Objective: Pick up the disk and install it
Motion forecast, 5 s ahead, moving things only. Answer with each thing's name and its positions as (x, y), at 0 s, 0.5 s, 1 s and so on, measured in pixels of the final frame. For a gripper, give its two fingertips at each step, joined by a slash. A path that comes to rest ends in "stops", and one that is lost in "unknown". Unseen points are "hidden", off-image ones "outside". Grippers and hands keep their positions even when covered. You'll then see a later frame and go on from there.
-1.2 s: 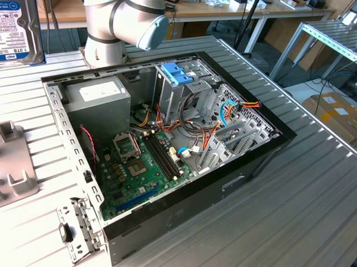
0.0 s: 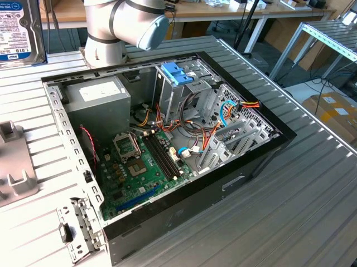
hard disk in blue caddy: (7, 29) (8, 29) (10, 29) (12, 29) (13, 29) (16, 29) (19, 29) (20, 29) (22, 29) (24, 29) (25, 29)

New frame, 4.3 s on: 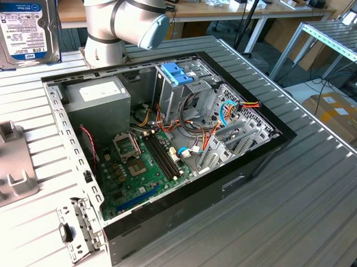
hard disk in blue caddy: (23, 29) (25, 29) (26, 29) (27, 29) (29, 29) (30, 29) (31, 29) (32, 29) (34, 29) (35, 29) (37, 29)
gripper: outside outside outside/(0, 15) outside/(2, 15) outside/(3, 15) outside/(5, 15) (0, 5)/(6, 15) (2, 5)/(8, 15) (4, 5)/(10, 15) (7, 5)/(13, 15) (9, 5)/(15, 15)

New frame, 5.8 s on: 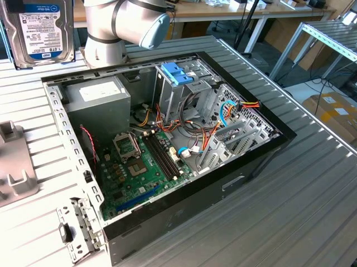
hard disk in blue caddy: (40, 29) (42, 29) (44, 29) (46, 29) (47, 29) (49, 29) (50, 29) (51, 29) stops
gripper: (13, 5)/(19, 15) (15, 5)/(21, 15) (17, 5)/(24, 15) (19, 6)/(26, 15) (22, 6)/(28, 15) (23, 6)/(29, 15) (24, 6)/(30, 15) (25, 6)/(31, 15) (26, 6)/(33, 15) stops

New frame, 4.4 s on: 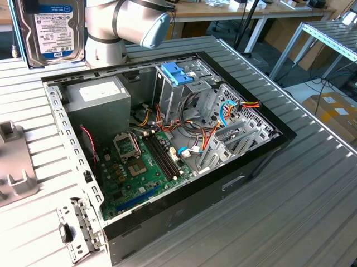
hard disk in blue caddy: (52, 29) (53, 29) (55, 29) (56, 29) (57, 29) (59, 29) (60, 29) (62, 29) (63, 29) stops
gripper: (27, 6)/(34, 15) (28, 6)/(35, 15) (30, 6)/(37, 15) (32, 6)/(38, 16) (33, 6)/(40, 16) (35, 6)/(42, 16) (37, 6)/(43, 16) (38, 6)/(44, 16) (40, 6)/(46, 16) stops

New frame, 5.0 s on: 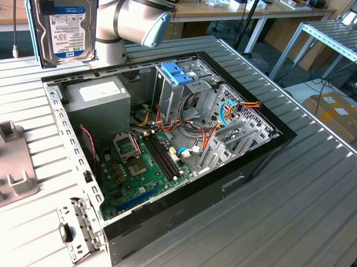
hard disk in blue caddy: (65, 29) (66, 29) (67, 29) (68, 29) (68, 29) (69, 29) (69, 29) (70, 29) (71, 29) stops
gripper: (42, 7)/(49, 16) (43, 7)/(50, 16) (44, 7)/(51, 16) (45, 7)/(52, 17) (46, 7)/(52, 17) (47, 7)/(54, 17) (48, 8)/(54, 17) (48, 8)/(55, 17) (50, 8)/(57, 17) stops

